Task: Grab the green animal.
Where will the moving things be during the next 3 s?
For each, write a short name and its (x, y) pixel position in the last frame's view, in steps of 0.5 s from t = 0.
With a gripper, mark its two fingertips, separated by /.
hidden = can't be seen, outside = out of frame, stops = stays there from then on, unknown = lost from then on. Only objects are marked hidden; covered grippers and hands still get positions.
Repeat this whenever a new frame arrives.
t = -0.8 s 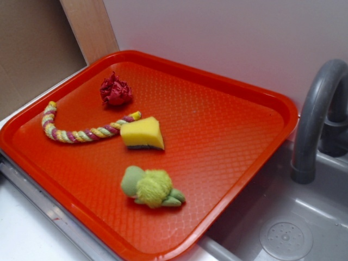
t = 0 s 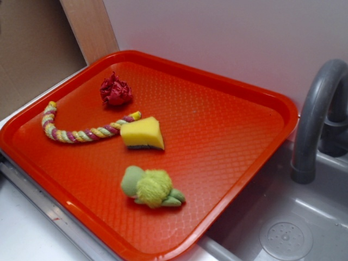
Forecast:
green plush turtle: (152, 188) (152, 188) (152, 188) (152, 188) (151, 193) (144, 196) (102, 111)
robot's right gripper: outside (80, 22)/(65, 49) (137, 83)/(106, 111) (156, 136)/(129, 167) (159, 163)/(142, 202) (161, 171)/(152, 205) (106, 97)/(114, 115)

